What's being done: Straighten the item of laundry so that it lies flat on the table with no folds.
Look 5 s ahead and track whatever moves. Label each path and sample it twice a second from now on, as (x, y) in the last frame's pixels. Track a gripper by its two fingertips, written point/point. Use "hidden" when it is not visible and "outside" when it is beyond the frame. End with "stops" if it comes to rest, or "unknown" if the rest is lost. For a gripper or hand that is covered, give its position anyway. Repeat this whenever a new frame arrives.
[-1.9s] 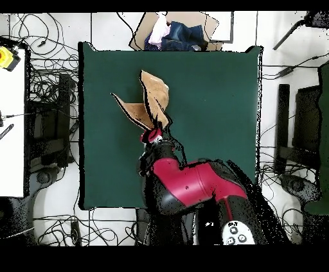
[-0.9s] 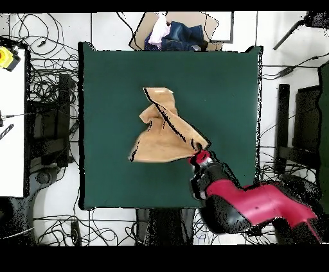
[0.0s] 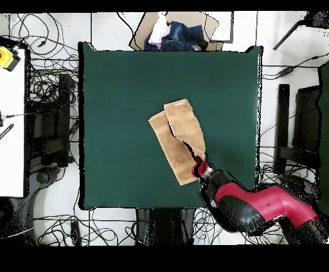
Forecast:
tan towel: (180, 140) (178, 139) (178, 139) (173, 139) (167, 140) (160, 145) (161, 143) (163, 143) (166, 142) (168, 140) (169, 139)
gripper: (198, 157)/(198, 157) (186, 153)/(186, 153) (183, 154)/(183, 154) (179, 154)/(179, 154) (166, 167)/(166, 167) (159, 175)/(159, 175) (160, 171)/(160, 171) (157, 174)/(157, 174) (166, 164)/(166, 164) (174, 150)/(174, 150) (178, 141)/(178, 141)

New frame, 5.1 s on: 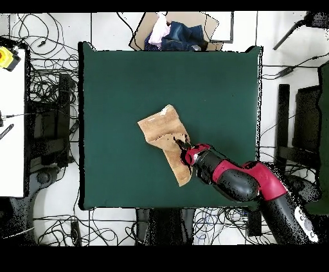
tan towel: (169, 139) (169, 138) (173, 134) (185, 128) (197, 118) (198, 116) (199, 116) (200, 113) (201, 112) stops
gripper: (178, 140)/(178, 140) (181, 130)/(181, 130) (191, 119)/(191, 119) (206, 111)/(206, 111) (217, 96)/(217, 96) (220, 94)/(220, 94) (220, 94)/(220, 94) (220, 84)/(220, 84) (218, 83)/(218, 83) (218, 82)/(218, 82) (221, 79)/(221, 79)

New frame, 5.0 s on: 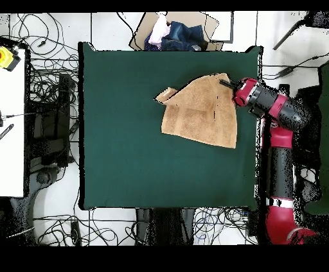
tan towel: (202, 111) (204, 108) (203, 102) stops
gripper: (222, 79)/(222, 79) (222, 74)/(225, 71) (221, 75)/(226, 68) (227, 78)/(234, 72) (212, 64)/(223, 59) (170, 71)/(181, 66) (166, 104)/(174, 99) (178, 109)/(187, 104) (177, 103)/(187, 97) (182, 101)/(192, 96) (179, 112)/(189, 108)

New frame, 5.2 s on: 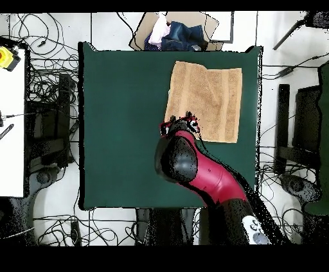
gripper: (176, 116)/(186, 113) (187, 122)/(197, 120) (189, 130)/(200, 129) (163, 142)/(173, 140) (163, 144)/(173, 143) (165, 147)/(175, 148) (161, 158)/(172, 158) (159, 156)/(170, 156) (165, 144)/(176, 144) (172, 125)/(183, 125) (175, 111)/(186, 111)

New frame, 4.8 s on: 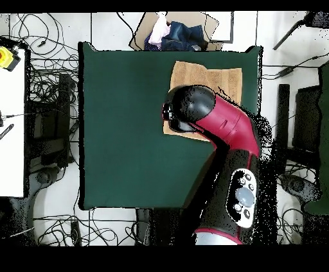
gripper: (173, 116)/(184, 116) (178, 103)/(189, 103) (178, 91)/(189, 92) (176, 78)/(188, 78) (185, 69)/(196, 69) (190, 68)/(201, 68) (190, 66)/(202, 66) (190, 67)/(201, 66) (192, 66)/(204, 66) (195, 64)/(207, 64) (189, 65)/(201, 65)

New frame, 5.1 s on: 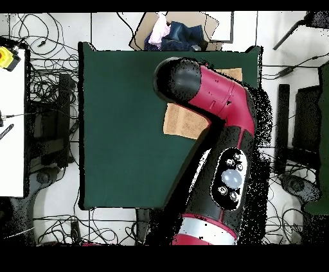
gripper: (187, 66)/(199, 66) (170, 94)/(181, 94) (164, 105)/(175, 104) (166, 104)/(177, 104) (171, 98)/(182, 98) (177, 95)/(187, 95) (178, 102)/(188, 102) (183, 105)/(193, 105) (187, 106)/(196, 106) (186, 109)/(195, 109) (180, 111)/(189, 111)

